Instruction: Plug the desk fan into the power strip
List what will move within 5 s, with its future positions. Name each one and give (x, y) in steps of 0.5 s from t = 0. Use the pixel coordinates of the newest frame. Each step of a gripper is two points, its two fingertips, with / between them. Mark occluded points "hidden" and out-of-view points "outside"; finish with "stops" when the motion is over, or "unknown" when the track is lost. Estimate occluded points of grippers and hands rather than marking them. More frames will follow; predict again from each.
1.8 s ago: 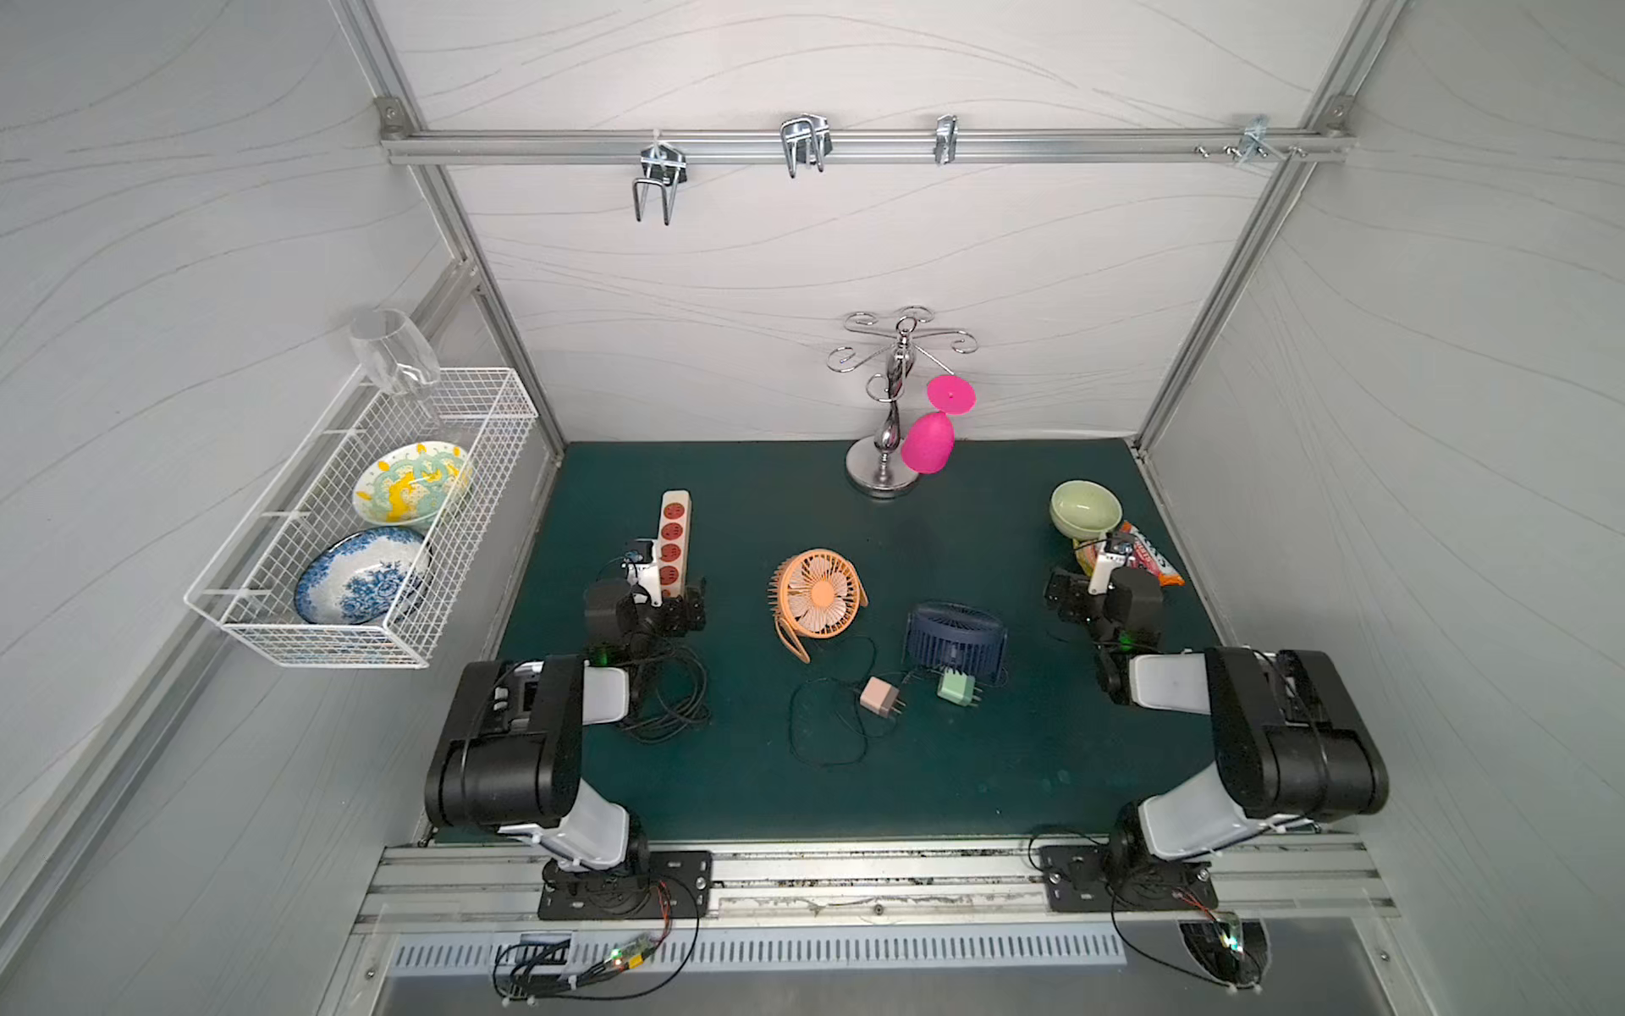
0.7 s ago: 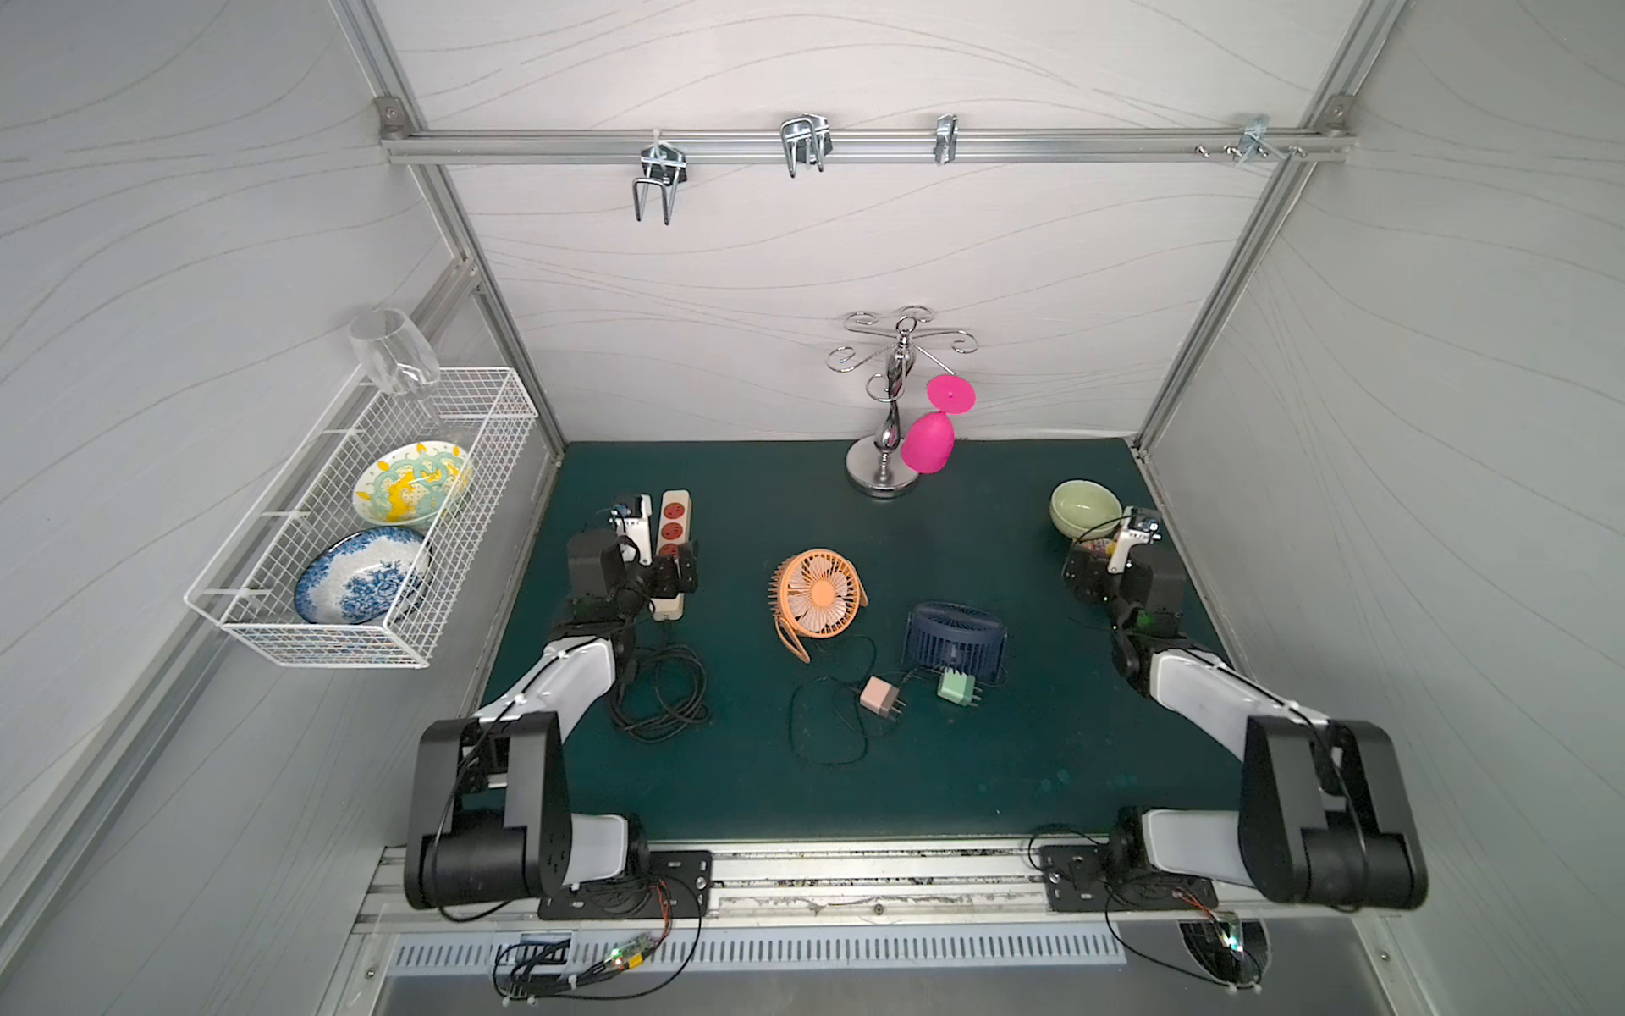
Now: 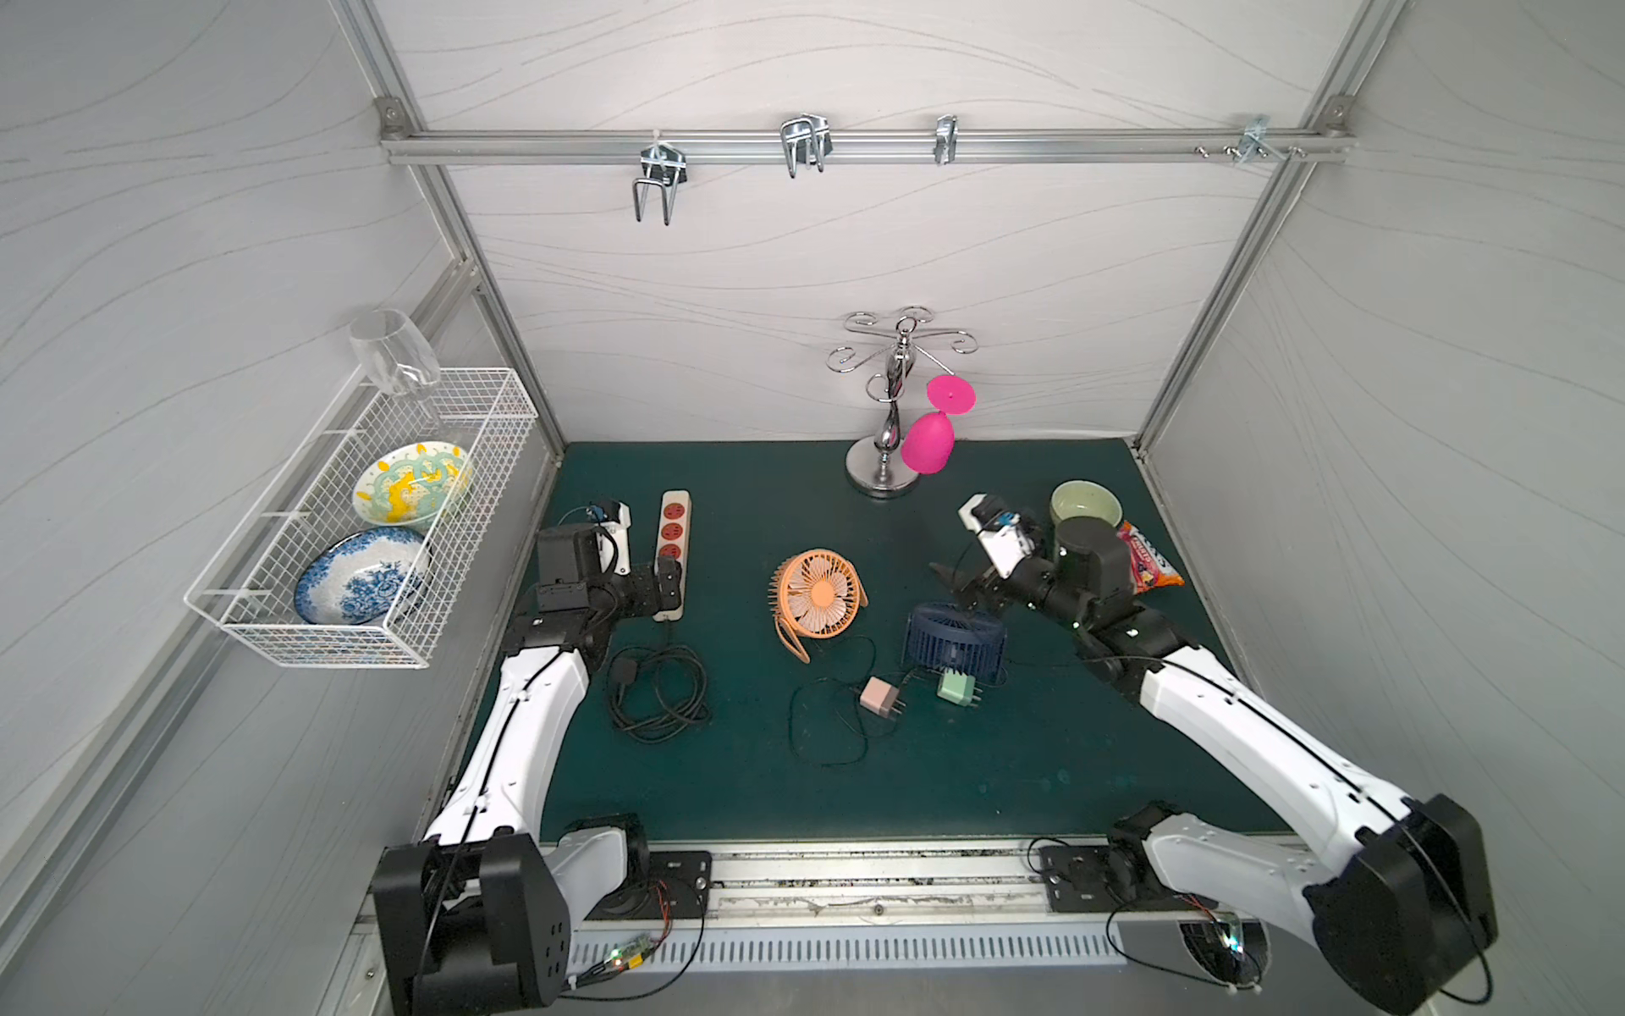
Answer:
orange desk fan: (818, 597) (818, 597) (815, 592) (809, 557) (813, 530) stops
white power strip with red sockets: (670, 554) (670, 554) (670, 554) (670, 554) (670, 554) (670, 554) (670, 554) (681, 570) (699, 595) (723, 618) (734, 622)
coiled black power cord: (660, 693) (660, 693) (660, 693) (660, 693) (660, 693) (660, 693) (660, 693) (657, 701) (653, 717) (650, 730) (650, 732)
left gripper: (678, 607)/(681, 559) (689, 618)/(691, 570) (692, 622)/(694, 574) (691, 622)/(693, 574) (687, 609)/(689, 563) (686, 590)/(688, 549) (686, 579)/(688, 546) (695, 596)/(697, 562) (711, 625)/(714, 587) (736, 649)/(738, 610) (737, 652)/(739, 610)
right gripper: (955, 607)/(932, 566) (873, 645)/(865, 588) (819, 650)/(820, 579) (800, 611)/(806, 548) (805, 585)/(814, 534) (854, 607)/(838, 566) (953, 616)/(930, 572) (992, 628)/(972, 578) (1008, 640)/(991, 586) (1004, 657)/(983, 605) (983, 680)/(956, 632)

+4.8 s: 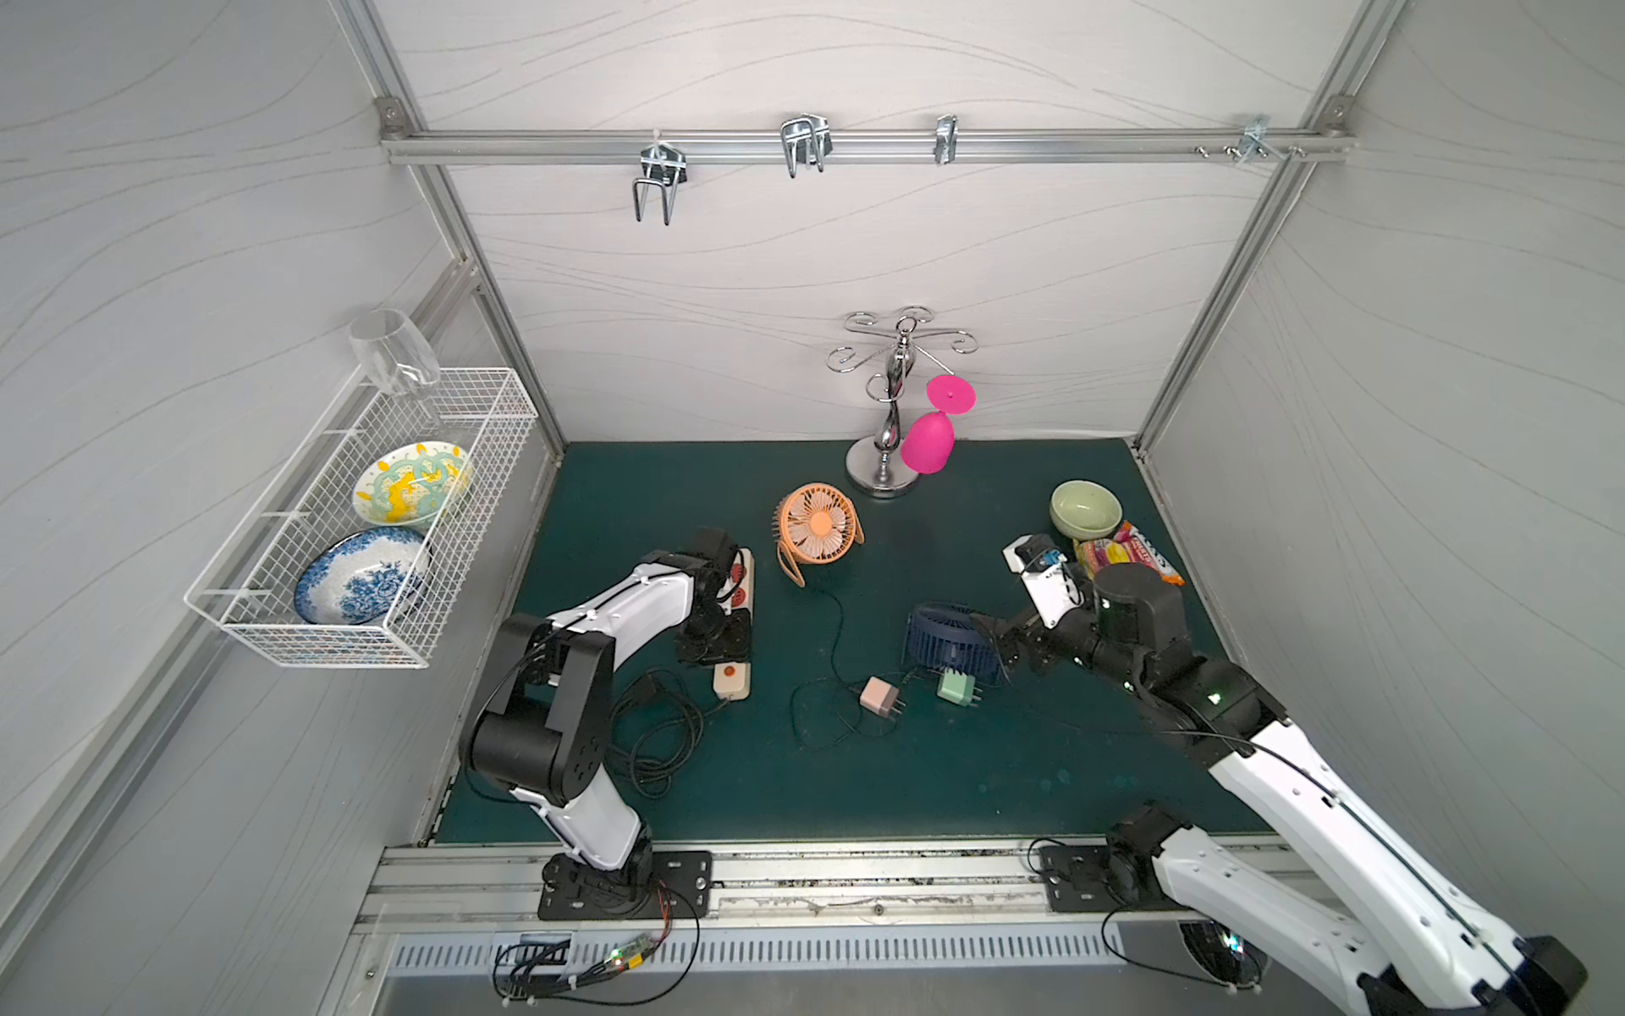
left gripper: (747, 658)/(749, 617) (726, 645)/(727, 602) (705, 632)/(705, 586) (688, 622)/(688, 574) stops
right gripper: (1000, 671)/(975, 620) (963, 691)/(935, 645) (926, 710)/(895, 671) (898, 724)/(866, 690) (905, 713)/(879, 687) (901, 730)/(871, 705) (897, 735)/(867, 710) (884, 723)/(859, 700) (870, 718)/(847, 693) (881, 712)/(857, 684) (889, 697)/(865, 671)

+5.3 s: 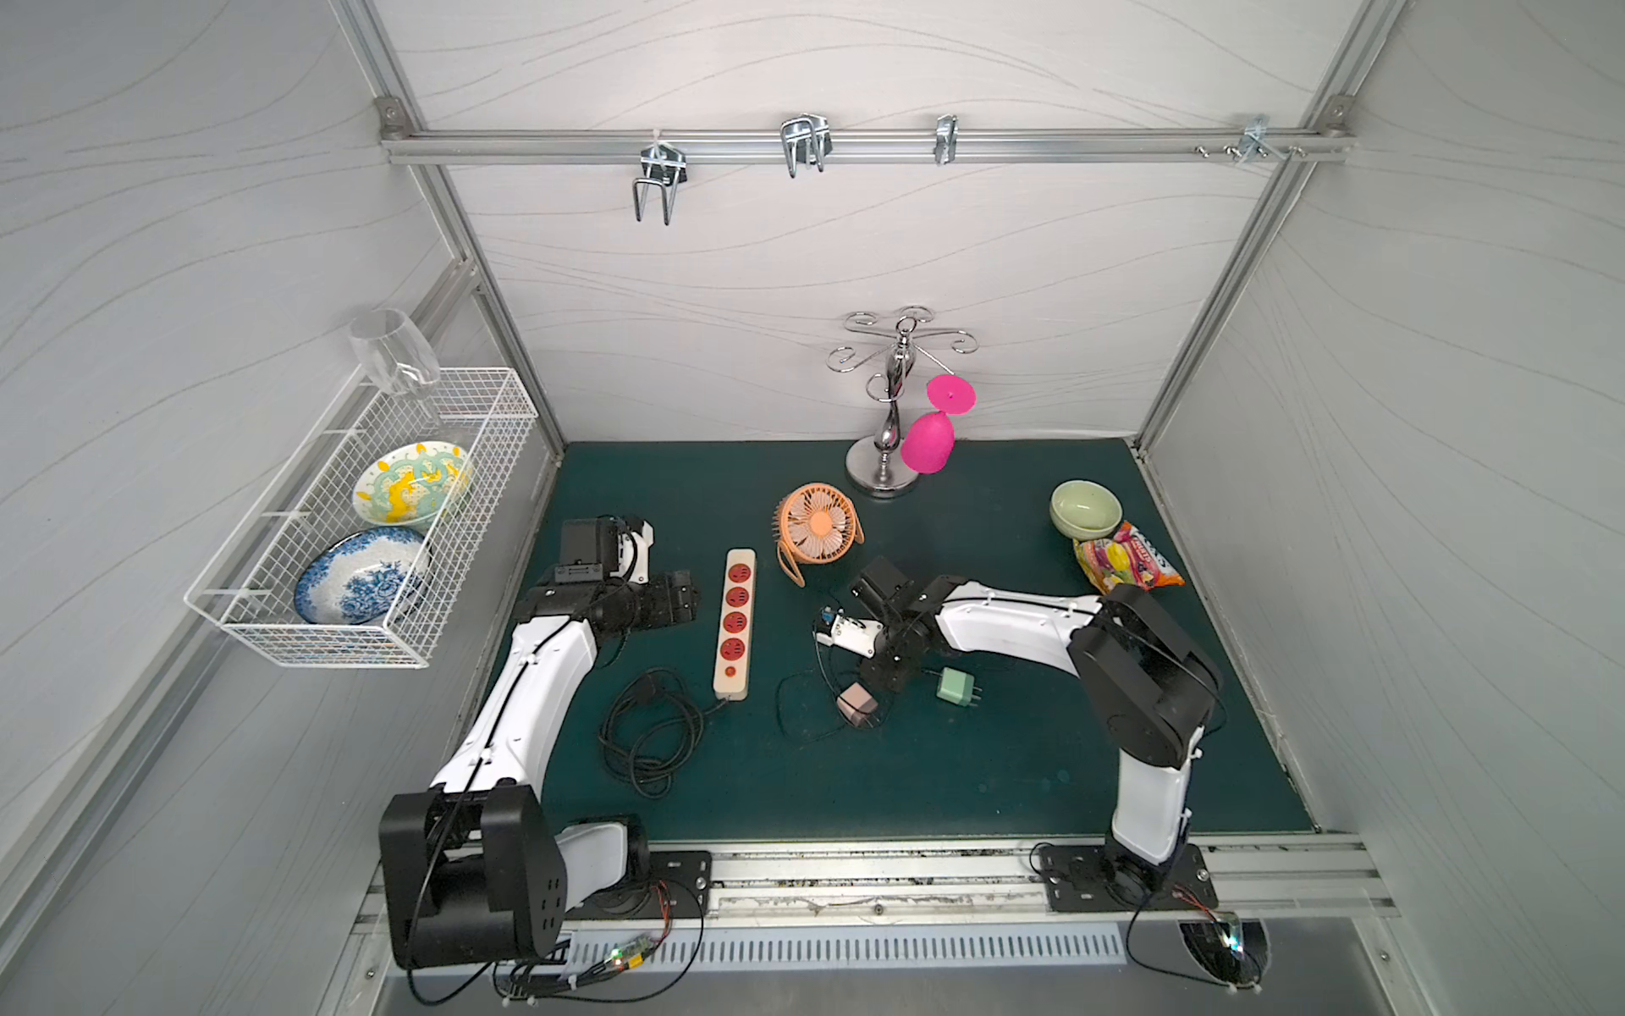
pink plug adapter: (856, 704) (858, 701) (861, 698) (861, 696) (861, 696) (861, 696) (861, 696) (861, 693) (861, 680) (857, 664) (843, 651)
left gripper: (693, 620)/(693, 571) (693, 620)/(693, 571) (696, 620)/(696, 571) (696, 620)/(696, 571) (696, 620)/(696, 571) (696, 620)/(696, 571) (696, 620)/(696, 571) (696, 616)/(697, 568) (696, 597)/(706, 552) (711, 622)/(731, 583) (749, 677)/(771, 654)
right gripper: (886, 693)/(863, 668) (901, 688)/(875, 665) (934, 724)/(904, 698) (958, 752)/(940, 732) (930, 723)/(903, 697) (888, 713)/(862, 683) (880, 722)/(853, 689) (878, 725)/(851, 690) (877, 703)/(852, 674) (871, 681)/(851, 656) (856, 669)/(839, 641)

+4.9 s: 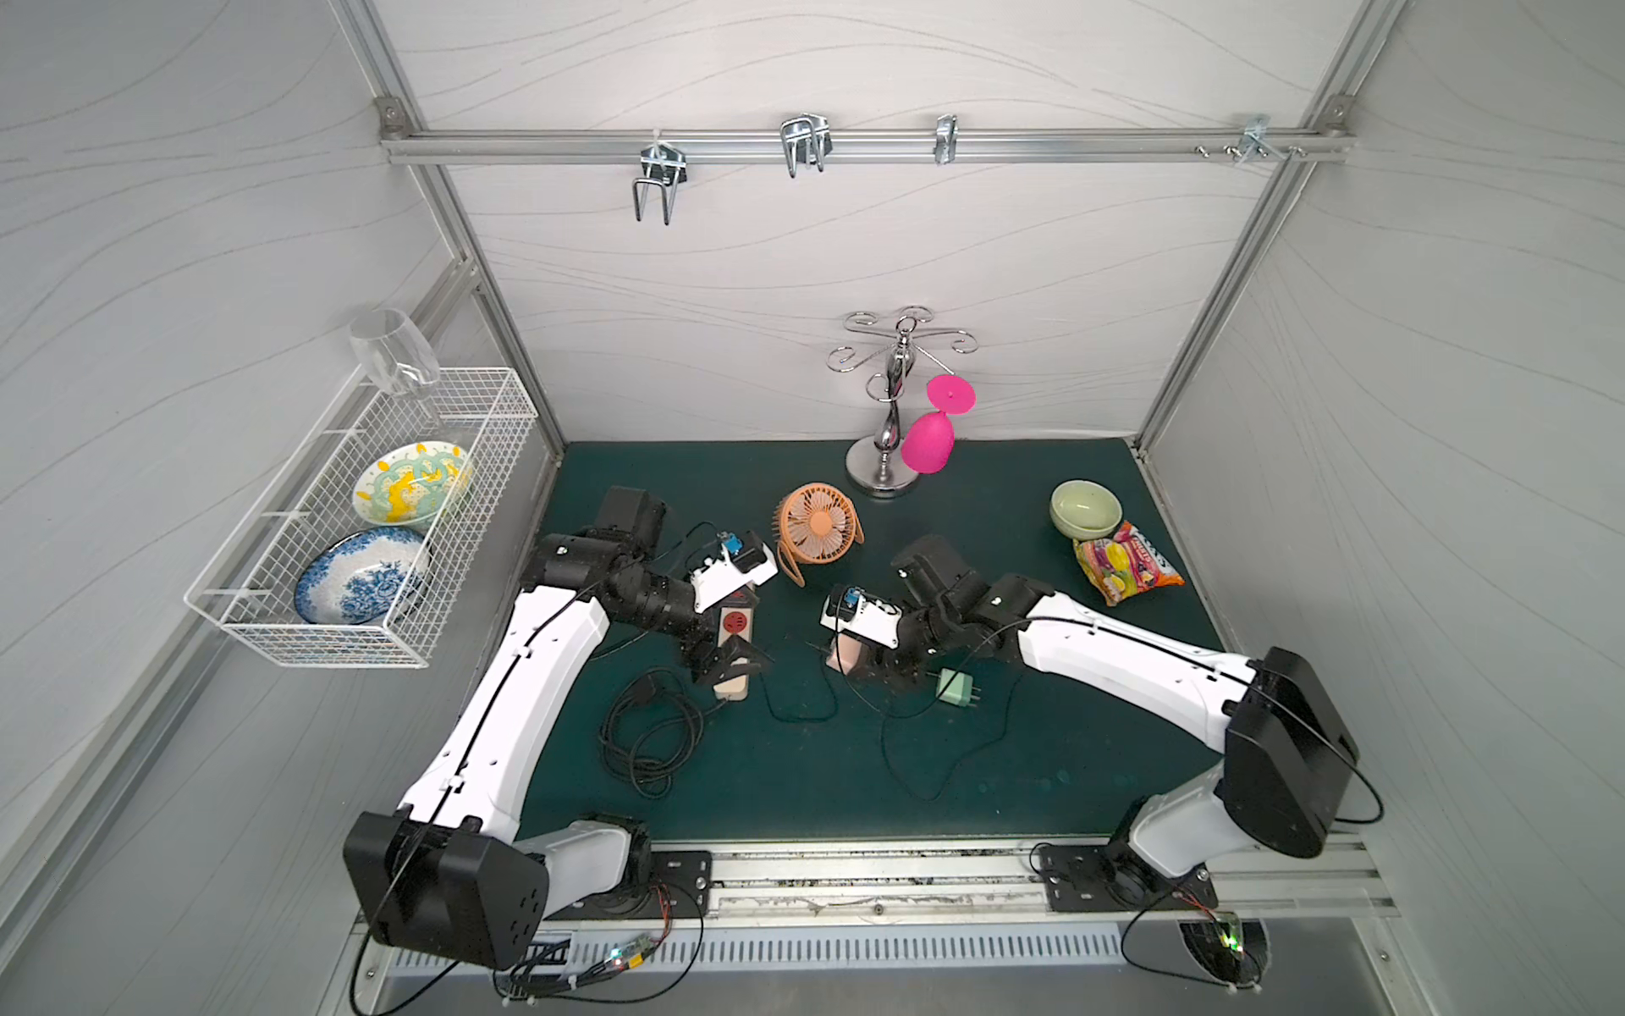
pink plug adapter: (845, 653) (835, 646) (824, 638) (823, 633) (823, 624) (821, 622) (802, 616) (763, 596) (751, 565) (741, 533) (741, 552)
left gripper: (744, 678)/(767, 655) (769, 675)/(788, 649) (794, 671)/(810, 643) (807, 656)/(819, 628) (816, 641)/(822, 615) (816, 636)/(821, 612) (798, 630)/(802, 606) (760, 611)/(763, 586) (747, 579)/(751, 555) (736, 546)/(741, 523) (736, 564)/(741, 542)
right gripper: (858, 671)/(840, 643) (846, 662)/(833, 635) (834, 654)/(826, 628) (833, 649)/(825, 623) (835, 648)/(827, 616) (838, 653)/(838, 615) (861, 655)/(875, 619) (925, 631)/(946, 608) (944, 637)/(955, 611) (952, 650)/(955, 622) (955, 653)/(955, 625)

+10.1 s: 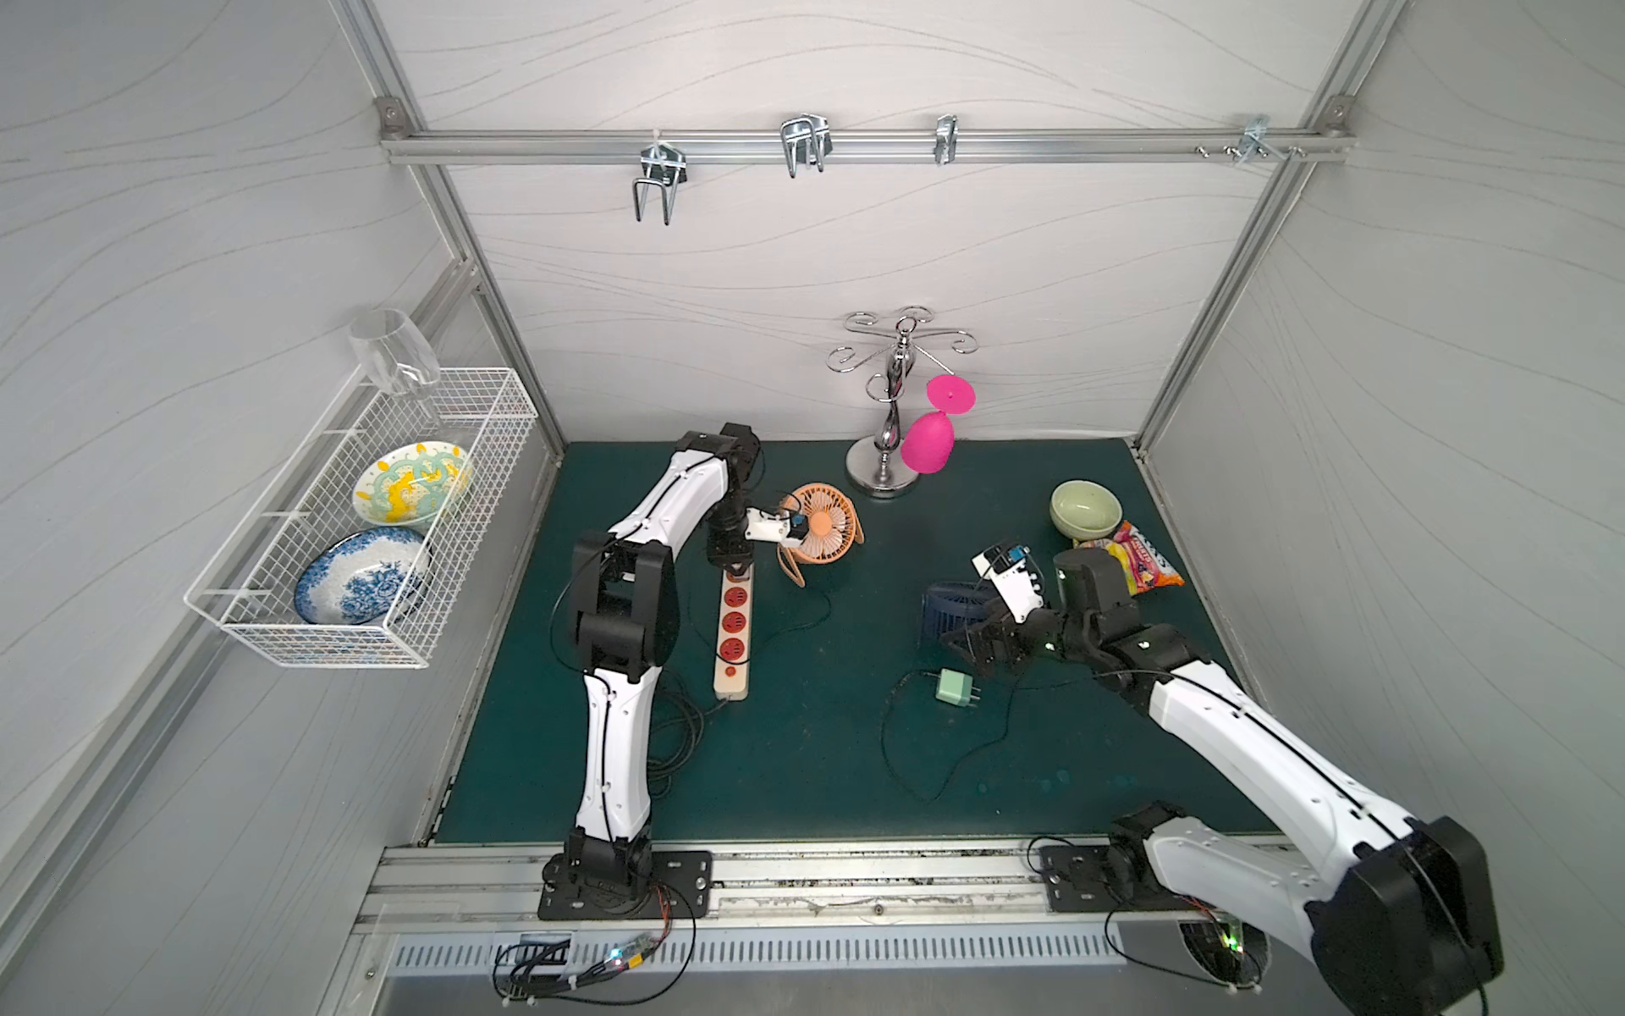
left gripper: (736, 569)/(739, 546) (736, 578)/(741, 544) (734, 570)/(739, 535) (734, 549)/(754, 516) (737, 581)/(760, 542) (733, 601)/(753, 557) (728, 598)/(745, 549) stops
right gripper: (952, 653)/(952, 625) (952, 653)/(952, 625) (961, 657)/(957, 625) (971, 669)/(962, 631) (957, 678)/(947, 640) (947, 680)/(937, 645) (947, 692)/(935, 656) (938, 702)/(924, 670) (939, 695)/(924, 665) (939, 698)/(923, 670) (933, 728)/(911, 700)

